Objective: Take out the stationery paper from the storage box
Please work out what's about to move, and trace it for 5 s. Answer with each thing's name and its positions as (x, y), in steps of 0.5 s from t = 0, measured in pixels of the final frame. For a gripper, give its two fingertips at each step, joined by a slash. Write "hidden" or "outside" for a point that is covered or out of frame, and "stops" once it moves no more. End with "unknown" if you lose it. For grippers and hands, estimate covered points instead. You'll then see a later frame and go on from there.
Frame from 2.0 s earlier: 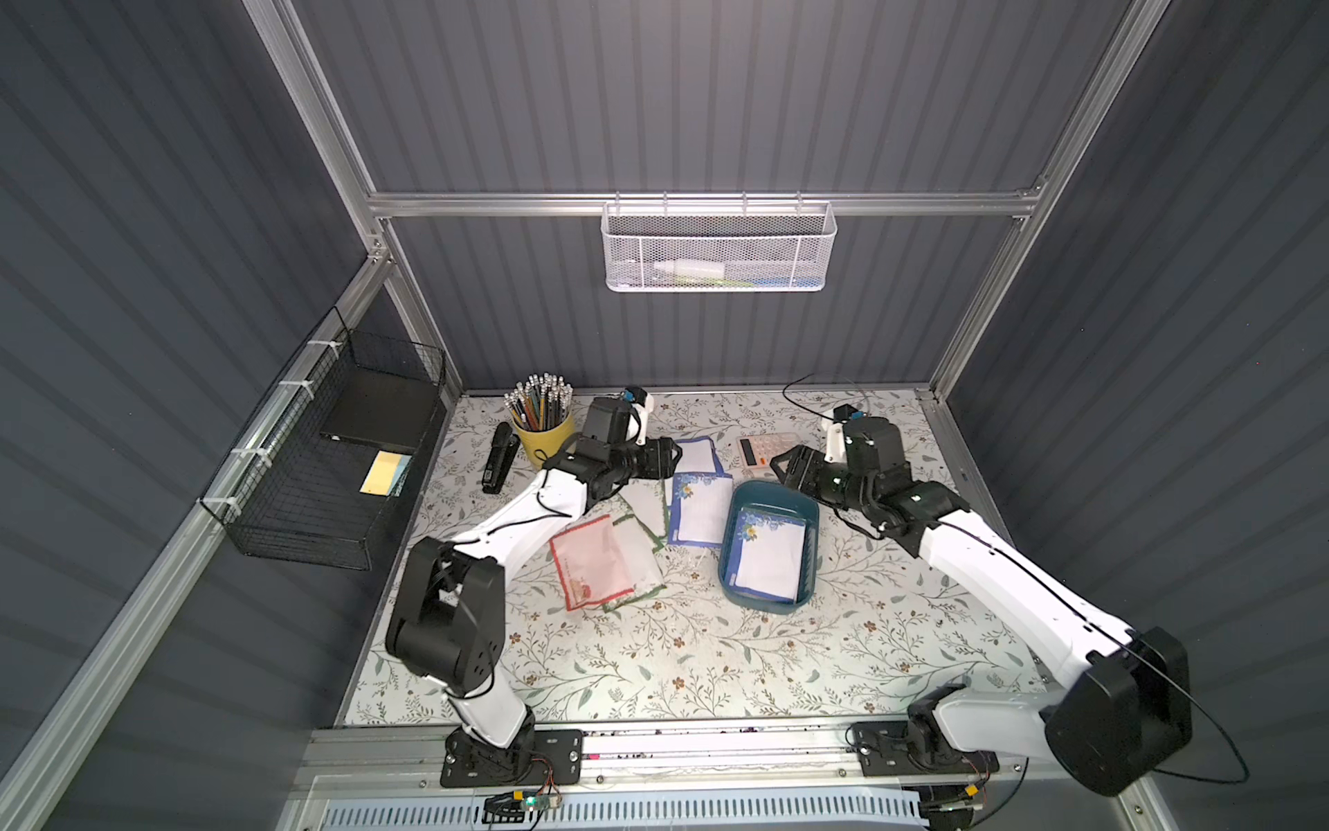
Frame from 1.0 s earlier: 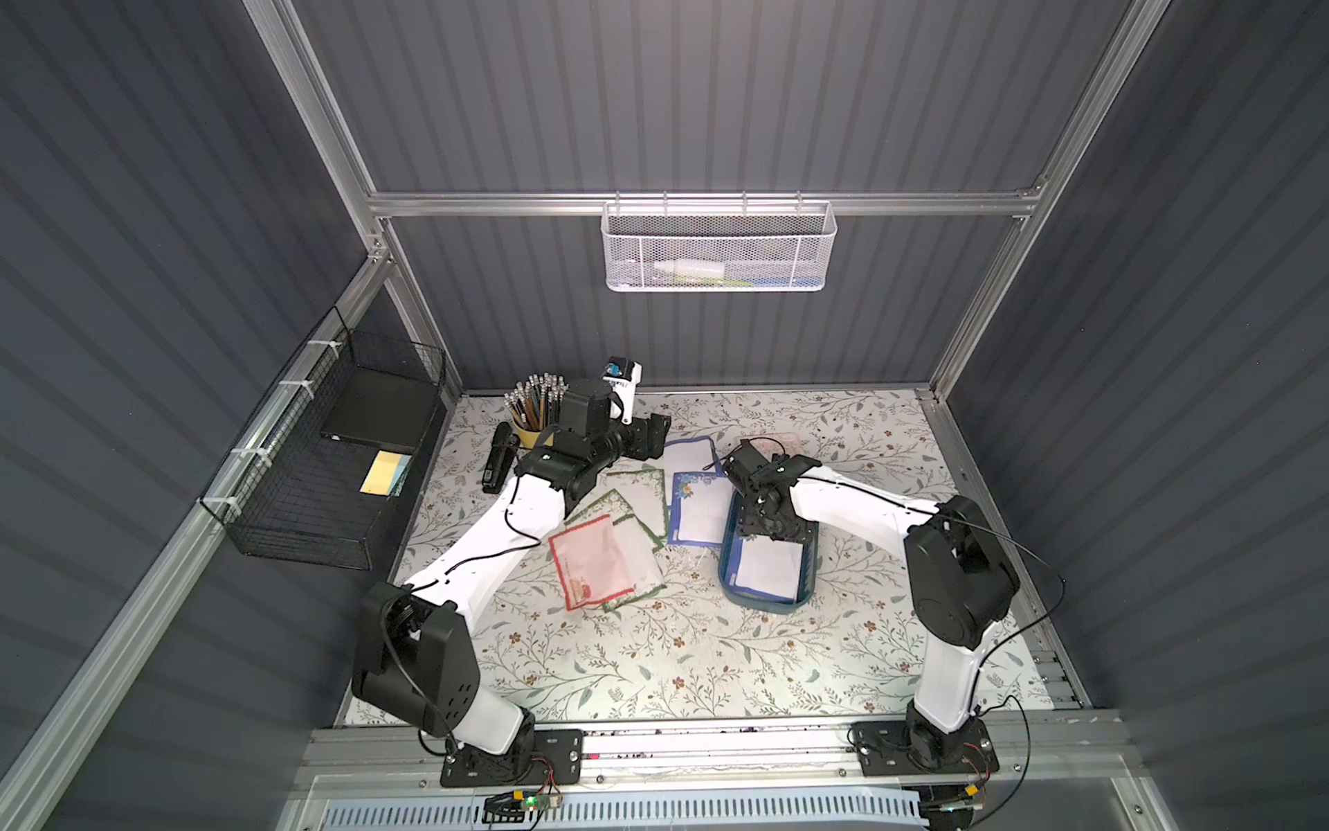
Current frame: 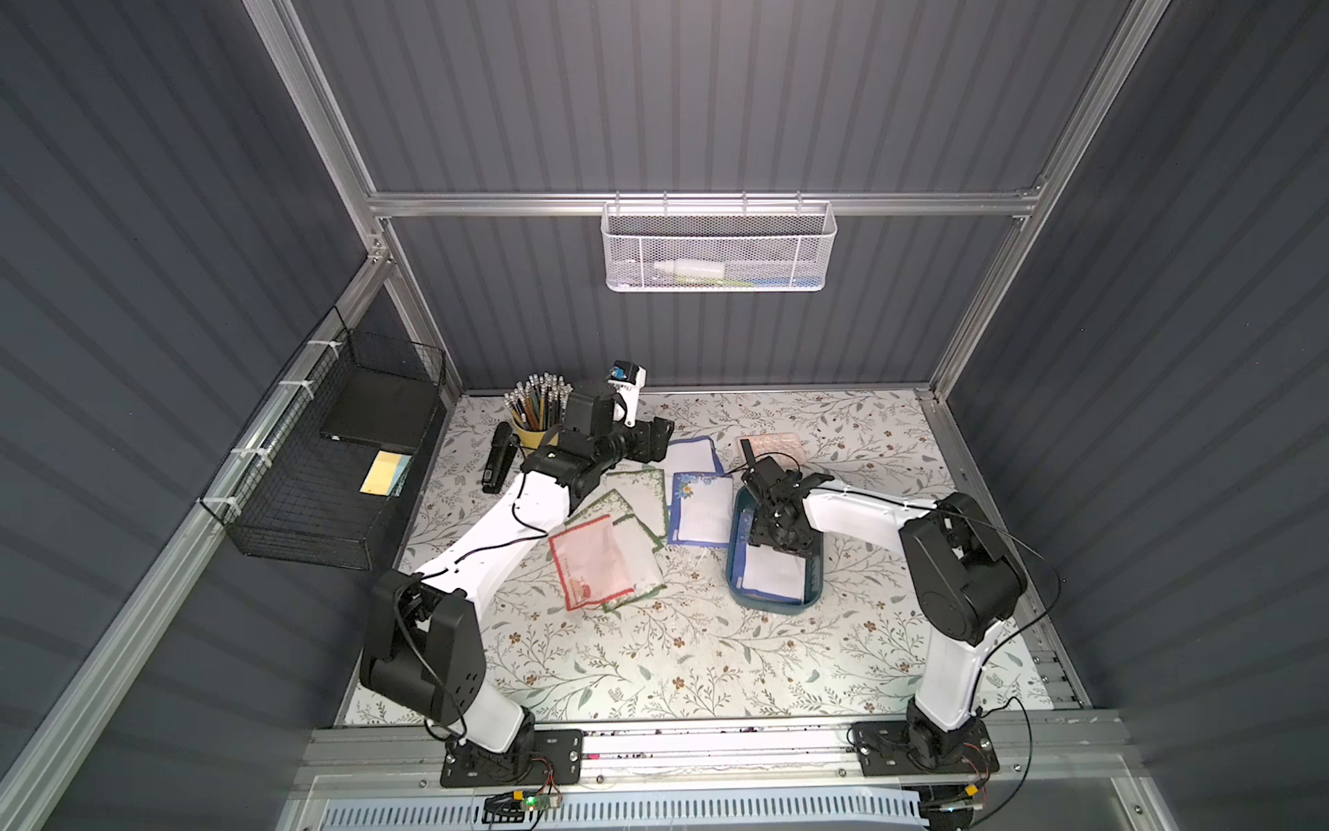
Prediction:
blue-bordered paper: (775, 559) (774, 556) (773, 540) (776, 522) (781, 509) (777, 492) (765, 484) (754, 481) (742, 477) (726, 468) (681, 443)
robot's left gripper: (634, 418)/(673, 426) (635, 419)/(673, 427) (638, 424)/(675, 432) (660, 436)/(692, 445) (692, 449)/(714, 457) (706, 460)/(723, 467) (713, 469)/(728, 475) (716, 472)/(726, 476) (722, 473)/(722, 473) (716, 472)/(717, 472) (673, 444)/(673, 444)
robot's right gripper: (760, 540)/(794, 549) (775, 542)/(775, 542) (776, 535)/(776, 535) (781, 505)/(781, 505) (788, 482)/(789, 482) (782, 467)/(783, 467) (767, 455)/(768, 455) (742, 453)/(742, 453) (741, 452)/(742, 452) (741, 447)/(755, 450) (755, 452)/(771, 456)

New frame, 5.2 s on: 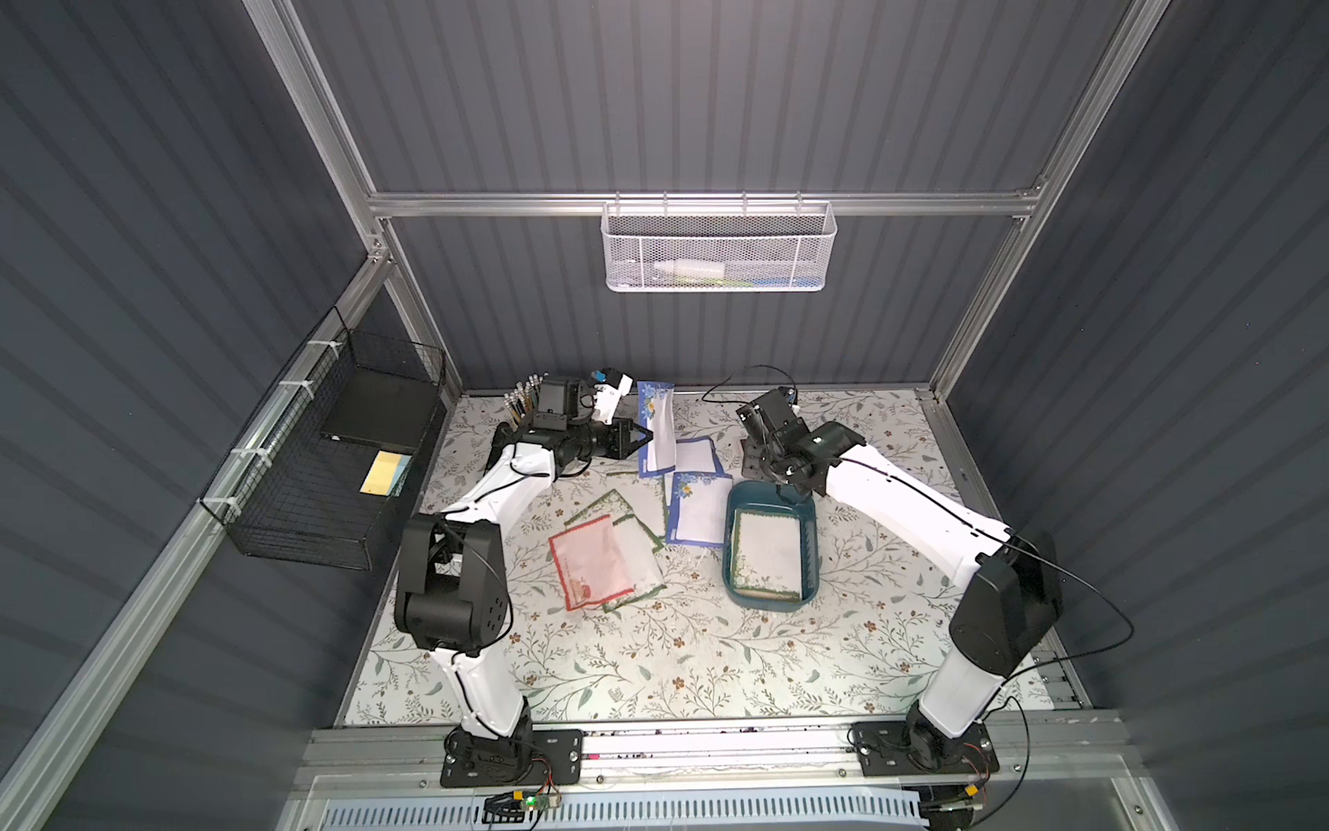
blue-bordered paper: (656, 430) (658, 438) (663, 467) (671, 521) (685, 541) (700, 557) (691, 565) stops
robot's left gripper: (653, 436)/(653, 436) (652, 415)/(652, 415) (667, 481)/(667, 481) (664, 528)/(664, 528) (688, 538)/(688, 538) (684, 556)/(699, 551) (636, 537)/(676, 529) (620, 487)/(662, 476) (623, 491)/(664, 478) stops
robot's right gripper: (757, 458)/(773, 461) (764, 473)/(780, 476) (778, 495)/(794, 497) (772, 499)/(788, 502) (773, 524)/(794, 528) (772, 528)/(795, 531) (769, 533)/(797, 537) (757, 535)/(796, 540) (755, 539)/(796, 546) (761, 541)/(792, 547) (771, 539)/(774, 539)

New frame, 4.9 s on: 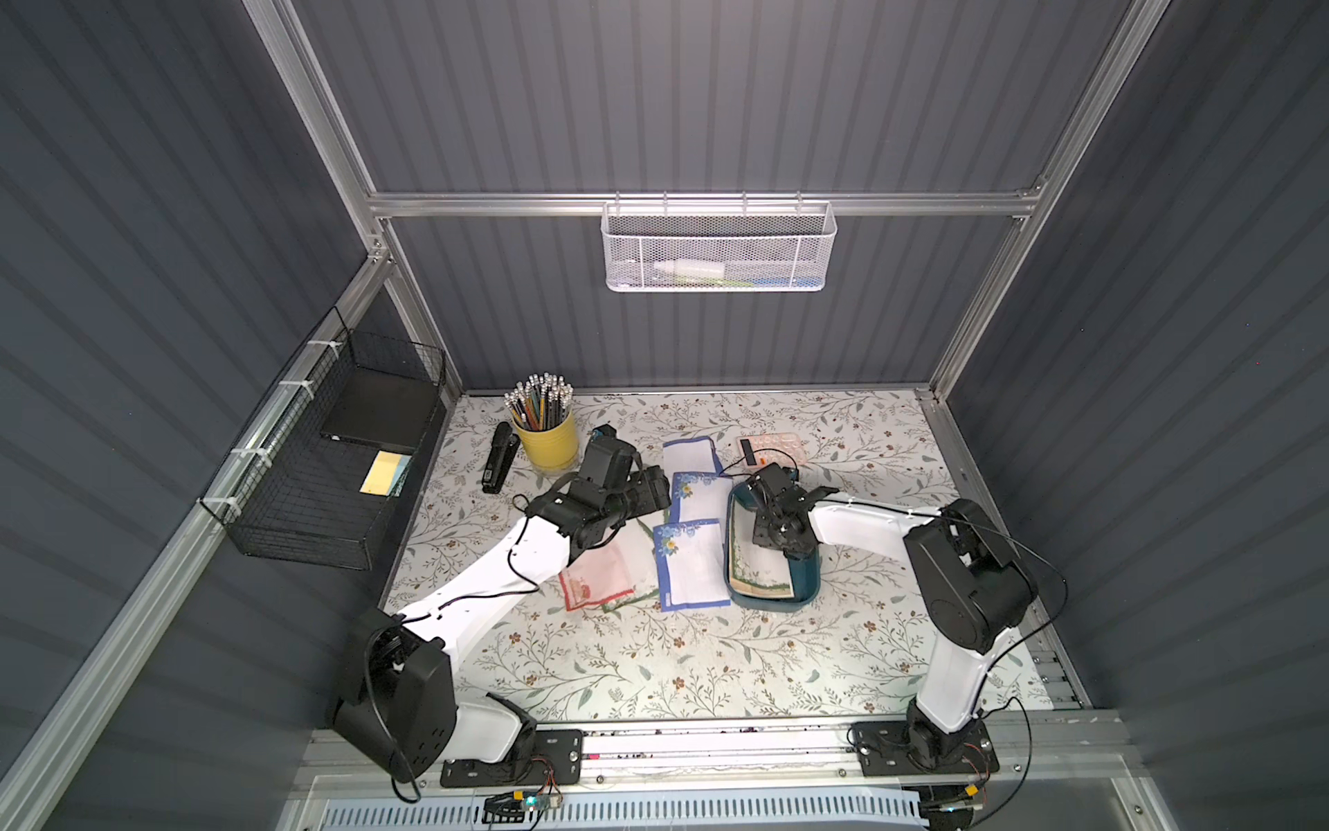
green-bordered paper: (762, 551) (755, 544) (751, 542) (750, 542) (749, 541) (748, 540) (746, 540) (745, 540) (747, 535) (749, 527) (758, 512)
robot's left gripper: (627, 496)/(668, 483) (641, 501)/(677, 490) (700, 525)/(719, 521) (721, 549)/(741, 542) (714, 554)/(731, 545) (719, 565)/(736, 557) (725, 565)/(742, 557) (726, 567)/(738, 563) (733, 567)/(733, 567) (739, 555)/(739, 555) (743, 543)/(744, 543)
robot's right gripper: (769, 539)/(779, 541) (765, 535)/(766, 535) (763, 533)/(763, 533) (762, 533)/(763, 533) (762, 532)/(763, 532) (759, 531)/(760, 531) (759, 531)/(759, 531) (758, 530)/(759, 531) (758, 530)/(759, 530) (764, 540)/(786, 545) (786, 509)/(813, 516)

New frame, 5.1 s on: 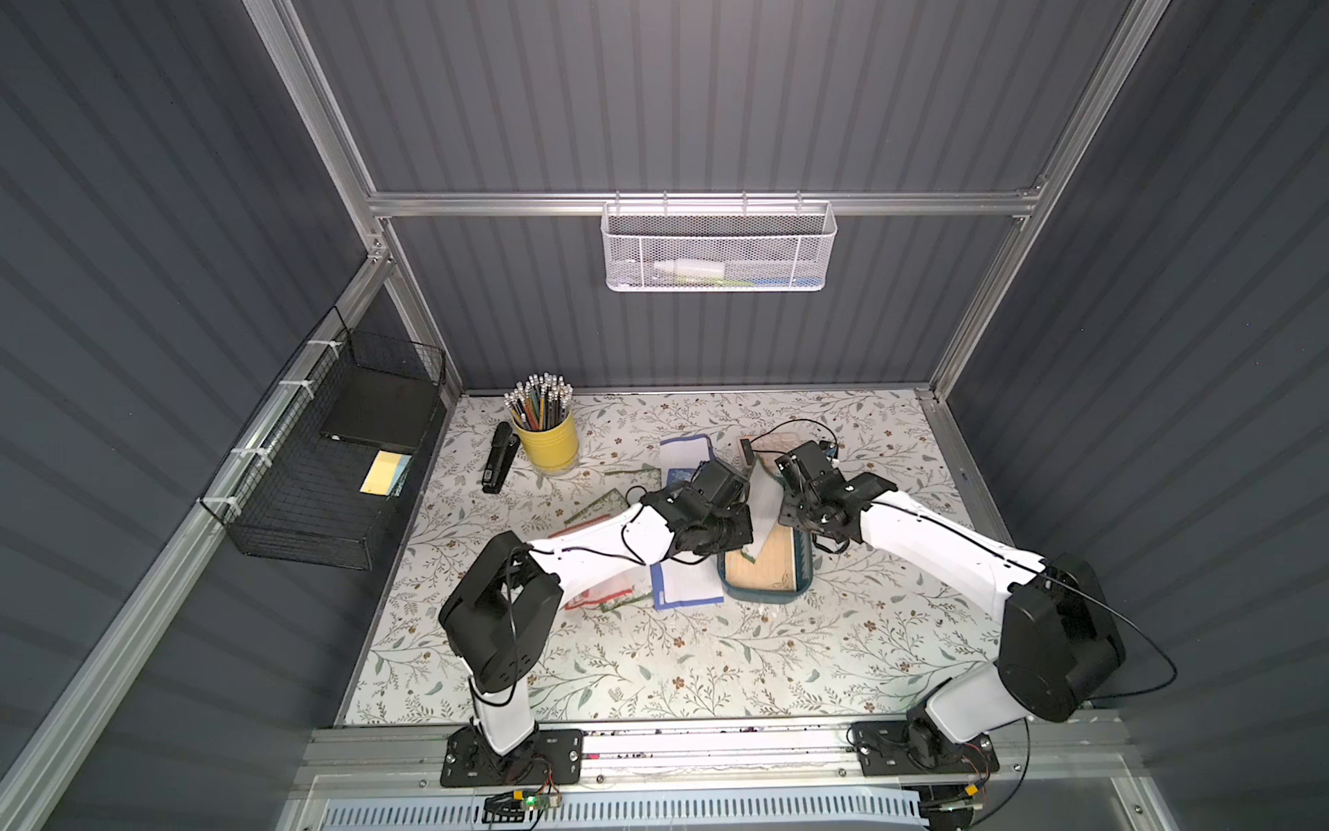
green-bordered paper: (760, 509) (713, 458) (659, 418) (648, 399) (670, 390) (663, 410) (641, 436) (633, 451) stops
robot's left gripper: (745, 536)/(745, 535) (727, 494)/(727, 494) (677, 464)/(677, 464) (659, 426)/(659, 426) (685, 424)/(685, 424) (667, 439)/(667, 439) (650, 468)/(650, 468) (631, 478)/(643, 473) (590, 489)/(620, 480) (562, 454)/(597, 442) (570, 458)/(605, 448)
robot's right gripper: (789, 508)/(816, 516) (792, 513)/(819, 520) (795, 514)/(822, 522) (795, 523)/(823, 531) (796, 529)/(824, 537) (797, 534)/(825, 542) (798, 539)/(825, 547) (796, 543)/(824, 550) (794, 545)/(821, 553) (779, 515)/(810, 522) (761, 526)/(798, 532)

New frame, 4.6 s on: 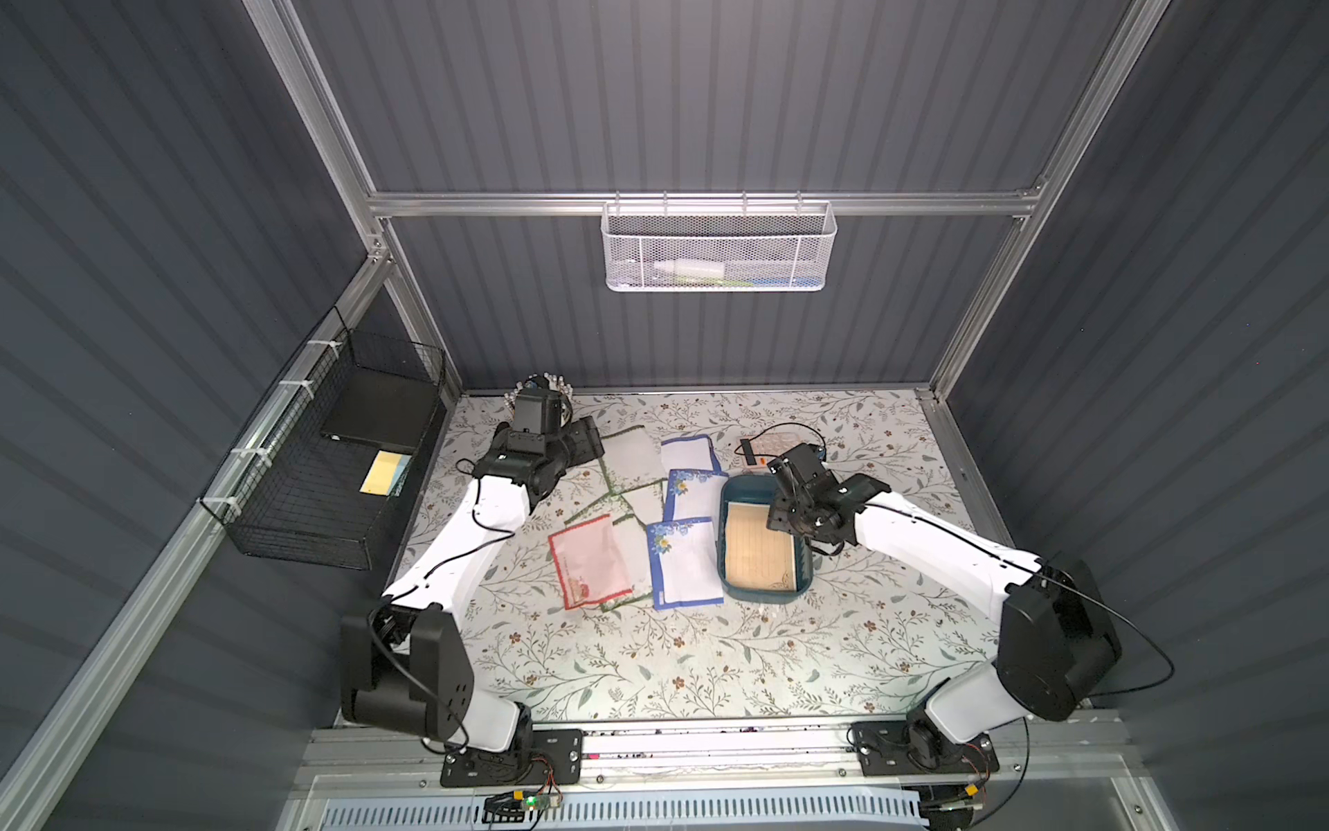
tan paper: (760, 546) (765, 546) (770, 546) (766, 540) (743, 526) stops
robot's left gripper: (561, 444)/(598, 433) (571, 462)/(606, 452) (571, 469)/(605, 460) (570, 470)/(604, 460) (576, 470)/(608, 461) (641, 484)/(671, 478) (689, 515)/(714, 509) (704, 493)/(723, 488) (714, 490)/(725, 488) stops
robot's right gripper: (775, 513)/(807, 521) (757, 524)/(798, 531) (757, 526)/(796, 537) (759, 525)/(792, 535) (755, 519)/(755, 519) stops

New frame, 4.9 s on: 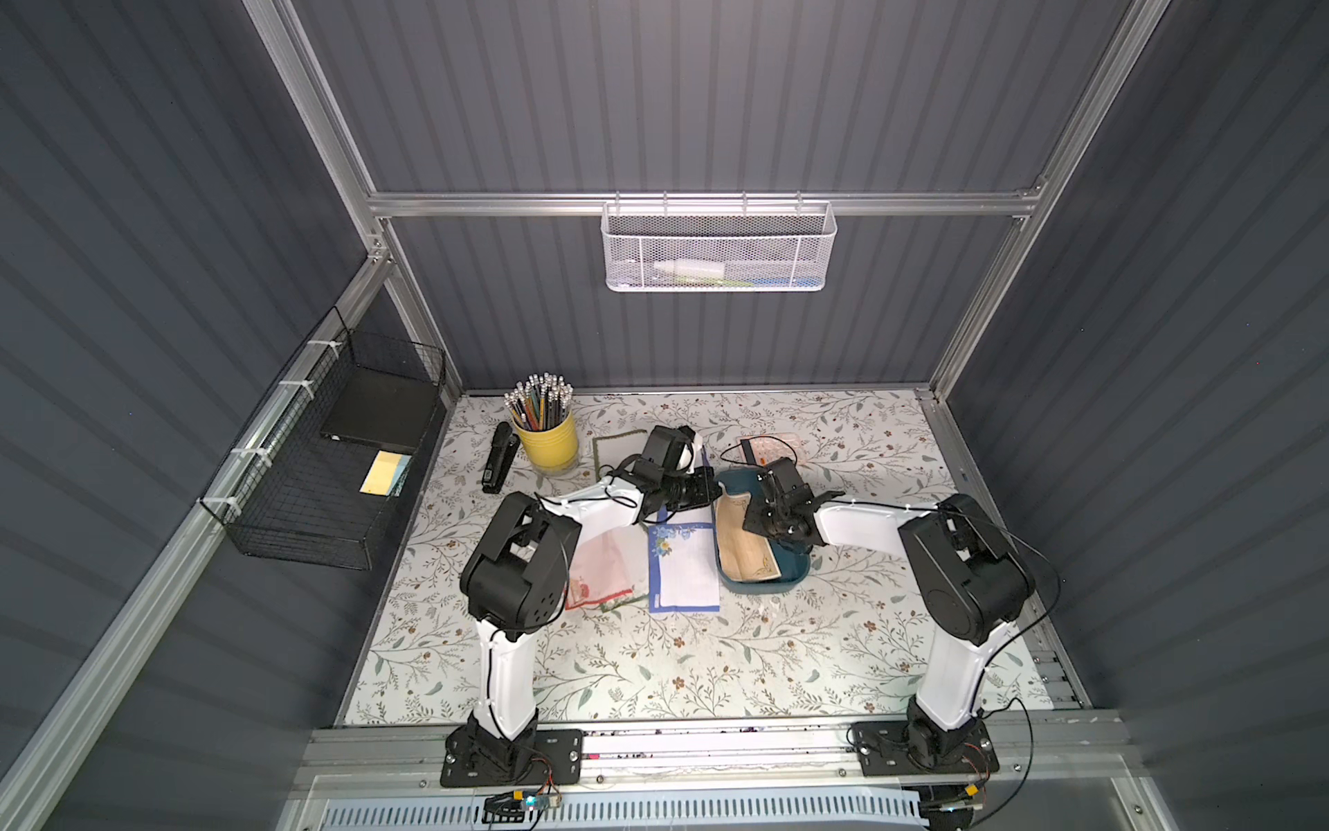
tan paper: (745, 536) (751, 531) (746, 518) (701, 472) (661, 459) (658, 516) (665, 534) stops
robot's left gripper: (722, 492)/(723, 492) (724, 493)/(724, 493) (732, 473)/(732, 473) (693, 411)/(693, 411) (652, 417)/(652, 417) (648, 469)/(648, 469) (634, 482)/(646, 480) (615, 479)/(639, 474) (614, 475)/(638, 470) (614, 476)/(638, 471) (630, 476)/(652, 471)
robot's right gripper: (754, 524)/(754, 524) (750, 525)/(762, 528) (780, 514)/(804, 521) (792, 506)/(819, 514) (783, 516)/(809, 523) (776, 523)/(802, 530) (767, 525)/(797, 533) (752, 537)/(791, 544) (747, 535)/(784, 539) (763, 536)/(772, 537) (774, 530)/(774, 530)

